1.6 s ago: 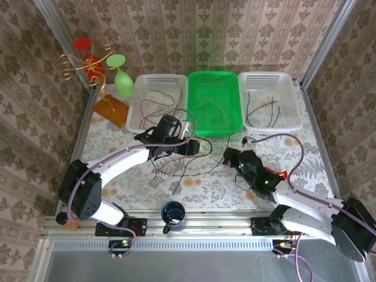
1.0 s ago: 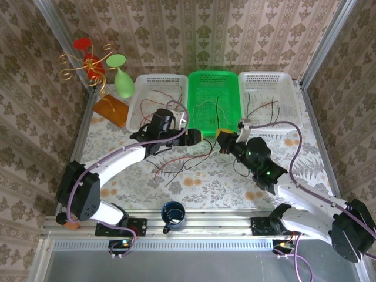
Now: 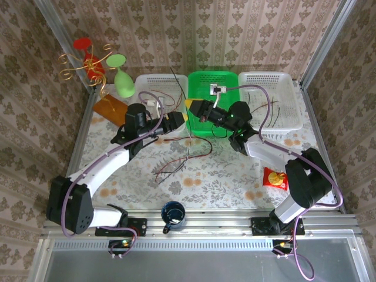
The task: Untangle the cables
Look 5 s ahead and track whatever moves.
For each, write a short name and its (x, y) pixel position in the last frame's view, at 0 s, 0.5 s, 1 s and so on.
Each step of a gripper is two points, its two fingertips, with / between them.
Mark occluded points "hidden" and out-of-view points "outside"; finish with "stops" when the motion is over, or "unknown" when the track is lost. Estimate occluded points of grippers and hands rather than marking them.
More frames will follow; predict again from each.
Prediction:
black cable: (187, 129) (187, 128) (188, 127) (197, 122) (226, 121) (239, 123) (256, 122) (273, 121) (283, 115) (281, 103) (279, 90)
white cable: (186, 138) (185, 137) (183, 135) (177, 126) (170, 119) (160, 120) (157, 126) (154, 132) (154, 136) (158, 138) (161, 139)
robot's left gripper: (182, 120)/(187, 117) (177, 118)/(183, 114) (180, 119)/(184, 116) (171, 110)/(171, 110) (161, 113)/(161, 113) (143, 112)/(143, 112) (130, 119)/(130, 119) (135, 122)/(135, 122) (146, 120)/(146, 120) (153, 124)/(153, 124) (155, 125)/(155, 125)
robot's right gripper: (186, 101)/(186, 101) (187, 99)/(187, 99) (188, 99)/(189, 99) (219, 105)/(219, 105) (265, 114)/(266, 114) (284, 120)/(285, 120) (300, 131)/(300, 131) (306, 131)/(307, 131) (305, 80)/(306, 81) (308, 33)/(309, 33) (300, 29)/(300, 29)

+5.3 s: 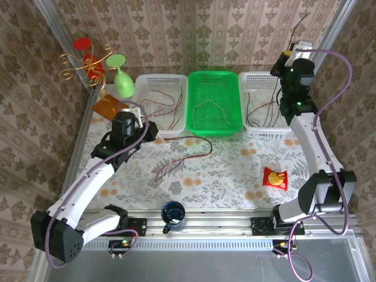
black cable: (277, 82) (264, 106) (258, 110) stops
white cable: (163, 140) (165, 140) (166, 141) (166, 133) (182, 101) (200, 76) (212, 84) (216, 113) stops
robot's left gripper: (156, 126)/(156, 126) (160, 128)/(160, 128) (161, 129)/(162, 129) (160, 117)/(161, 117) (175, 85)/(175, 85) (195, 34)/(195, 34) (212, 59)/(212, 59) (208, 116)/(208, 116) (205, 98)/(216, 103) (188, 102)/(201, 108) (162, 123)/(175, 126)
robot's right gripper: (287, 52)/(288, 52) (266, 93)/(267, 93) (259, 101)/(259, 101) (260, 96)/(270, 100) (253, 115)/(262, 121) (259, 112)/(269, 117) (260, 123)/(270, 129) (260, 125)/(269, 131) (255, 126)/(264, 133) (230, 141)/(241, 145) (216, 128)/(224, 129)

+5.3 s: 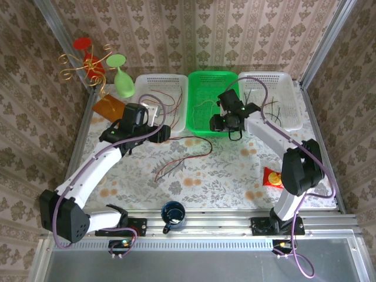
robot's left gripper: (154, 128)/(168, 130) (150, 132)/(164, 134) (150, 132)/(164, 134) (149, 133)/(163, 135) (150, 133)/(164, 134) (152, 133)/(166, 135) (152, 133)/(166, 135) (155, 134)/(169, 136) (153, 138)/(167, 138) (144, 150)/(157, 145) (135, 161)/(146, 153)
robot's right gripper: (213, 126)/(221, 127) (214, 128)/(219, 127) (212, 124)/(213, 124) (209, 121)/(212, 121) (209, 118)/(214, 117) (210, 128)/(215, 127) (212, 127)/(212, 127) (205, 121)/(206, 121) (205, 110)/(213, 109) (198, 144)/(205, 136) (182, 167)/(183, 157)

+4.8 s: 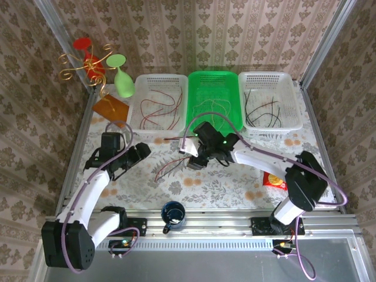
red cable: (186, 155) (186, 155) (186, 155) (186, 155) (186, 155) (186, 155) (186, 155) (184, 154) (182, 153) (179, 150) (181, 150)
black cable: (189, 152) (189, 152) (189, 152) (189, 152) (189, 152) (189, 151) (189, 150) (189, 143) (190, 137) (189, 132) (190, 130)
robot's left gripper: (138, 158)/(149, 151) (134, 164)/(145, 155) (135, 163)/(145, 155) (135, 163)/(145, 155) (134, 163)/(144, 154) (132, 163)/(142, 154) (128, 150)/(138, 142) (127, 142)/(139, 137) (144, 147)/(158, 148) (167, 150)/(177, 164) (177, 152)/(184, 167)
robot's right gripper: (188, 163)/(191, 153) (176, 173)/(175, 163) (175, 173)/(173, 166) (177, 172)/(174, 166) (175, 169)/(173, 165) (174, 169)/(174, 168) (176, 162)/(176, 162) (179, 139)/(179, 139) (183, 127)/(183, 126) (186, 120)/(186, 119) (187, 117)/(187, 117)

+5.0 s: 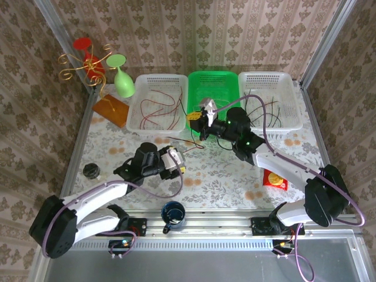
red cable: (181, 150) (181, 150) (182, 149) (180, 143) (179, 133) (168, 115) (153, 115) (153, 111) (158, 104) (161, 101) (164, 101)
black cable: (190, 130) (190, 129) (198, 127) (216, 125) (244, 120) (281, 132) (280, 139) (278, 141) (278, 142) stops
robot's left gripper: (177, 152)/(183, 167) (183, 154)/(185, 159) (183, 152)/(183, 152) (176, 143)/(176, 143) (162, 134)/(162, 134) (136, 126)/(137, 126) (138, 114)/(138, 115) (140, 98)/(140, 98) (150, 90)/(150, 90) (158, 86)/(158, 86) (154, 94)/(155, 94)
robot's right gripper: (187, 117)/(187, 117) (188, 116)/(189, 115) (200, 111)/(200, 111) (238, 106)/(239, 106) (276, 110)/(276, 110) (308, 119)/(308, 119) (308, 120)/(309, 120) (306, 120)/(307, 121) (305, 121)/(305, 122) stops

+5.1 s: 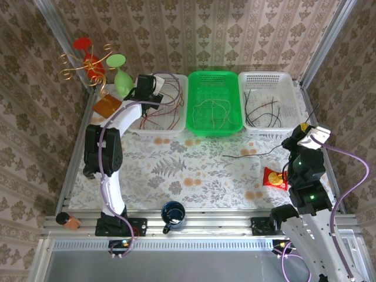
red cable: (164, 101) (162, 106) (162, 110) stops
black cable: (277, 145) (275, 145) (275, 145) (275, 145) (275, 145) (275, 145) (276, 145) (275, 143) (276, 122) (282, 72) (273, 47)
robot's left gripper: (153, 96)/(153, 96) (150, 100)/(150, 101) (152, 114)/(152, 115) (148, 110)/(156, 115) (145, 97)/(156, 102) (161, 97)/(163, 97) (167, 113)/(168, 113) (153, 92)/(163, 95) (148, 116)/(160, 120) (154, 121)/(167, 126) (165, 124)/(178, 129)
robot's right gripper: (304, 124)/(304, 124) (301, 122)/(302, 122) (301, 122)/(301, 122) (301, 122)/(301, 122) (301, 122)/(301, 122) (301, 122)/(301, 122) (302, 122)/(303, 123) (301, 122)/(301, 122) (301, 99)/(301, 99) (301, 34)/(302, 34) outside

